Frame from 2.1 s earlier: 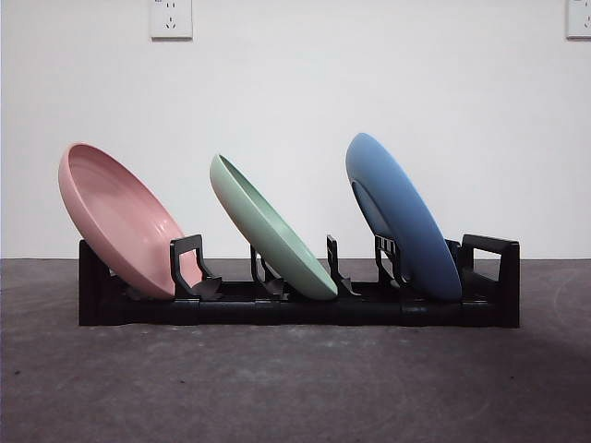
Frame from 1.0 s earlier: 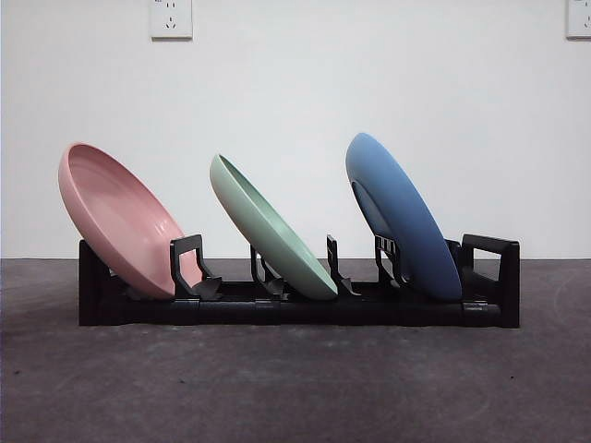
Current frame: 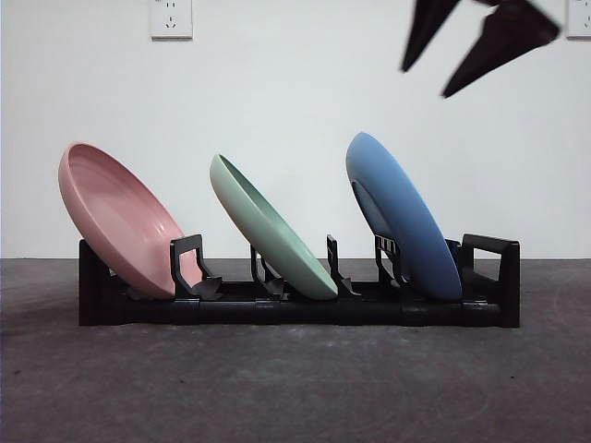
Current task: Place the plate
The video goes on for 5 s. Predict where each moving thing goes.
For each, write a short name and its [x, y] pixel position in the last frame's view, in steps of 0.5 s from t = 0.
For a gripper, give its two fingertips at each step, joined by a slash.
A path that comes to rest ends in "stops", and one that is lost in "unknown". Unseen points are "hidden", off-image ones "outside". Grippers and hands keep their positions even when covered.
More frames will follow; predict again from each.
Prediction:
blue plate: [404, 217] [403, 216] [400, 205] [385, 115] [367, 22] [338, 149] [287, 318] [283, 363] [283, 368] stops
left gripper: outside outside outside outside outside outside outside outside outside [6, 93]/[41, 80] [37, 123]/[87, 115]
right gripper: [404, 71]/[444, 96] [345, 123]/[377, 138] [350, 142]/[365, 138] [340, 57]/[356, 53] outside [319, 128]/[328, 115] [270, 355]/[281, 337] [242, 356]/[268, 341] [153, 103]/[235, 111] [458, 77]/[515, 101] [503, 98]/[561, 117]

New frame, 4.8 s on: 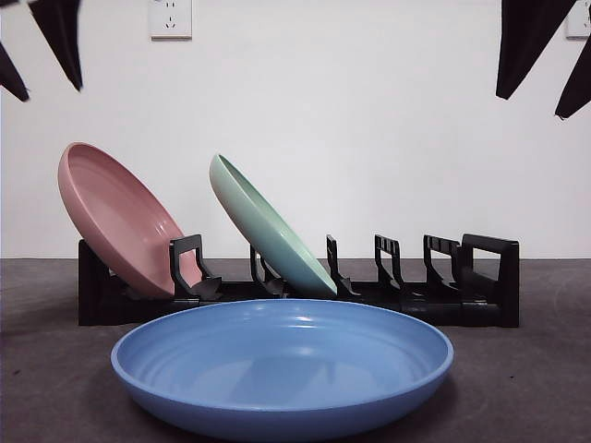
pink plate: [129, 221] [129, 221] [119, 214] [91, 151] [68, 108] [47, 121] [73, 197] [136, 251] [215, 296] [266, 333] [277, 345]
left gripper: [26, 100]/[79, 90] [56, 160]/[98, 157] [59, 145]/[75, 150] [18, 86]/[33, 90] outside outside outside [4, 223]/[23, 220] [64, 257]/[85, 257] [116, 300]/[137, 301] [81, 339]/[153, 314]

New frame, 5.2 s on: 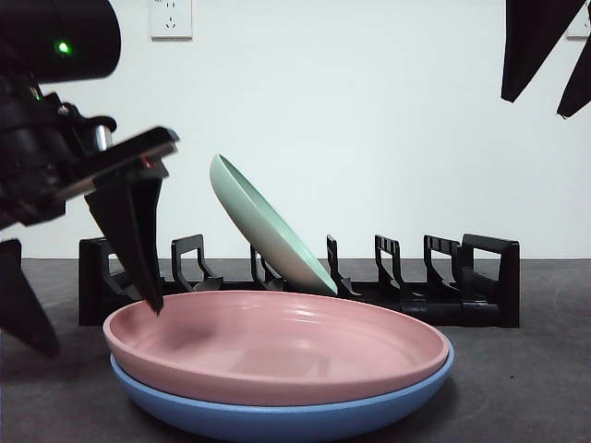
green plate: [272, 229] [272, 229] [272, 229] [271, 230] [271, 231] [264, 192] [258, 91] [307, 89] [362, 202] [292, 298] [279, 331]
left gripper: [54, 353]/[158, 313] [0, 152]/[23, 122] outside outside outside outside outside outside outside outside outside
right gripper: [507, 101]/[563, 117] [421, 48]/[469, 83] [285, 47]/[333, 83] [224, 107]/[260, 123] [209, 170]/[225, 169] [208, 136]/[222, 130] [199, 39]/[214, 32] outside [338, 186]/[346, 170] [295, 316]/[301, 297] [284, 322]/[291, 300]

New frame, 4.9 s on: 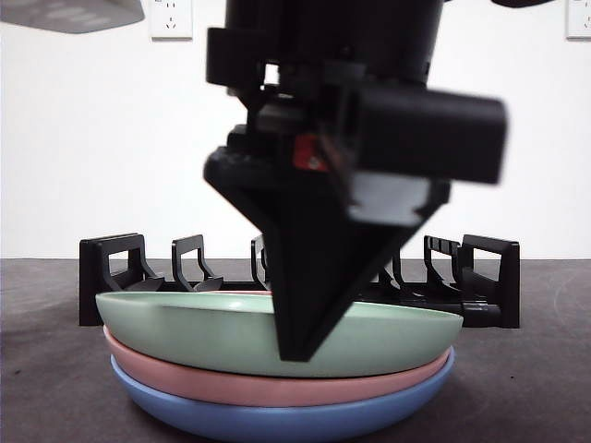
right gripper: [295, 360]/[300, 338] [260, 227]/[272, 207] [431, 123]/[460, 124] [497, 78]/[509, 82] [497, 74]/[503, 79] [496, 73]/[502, 78] [496, 73]/[502, 78] [522, 65]/[527, 69] outside outside outside

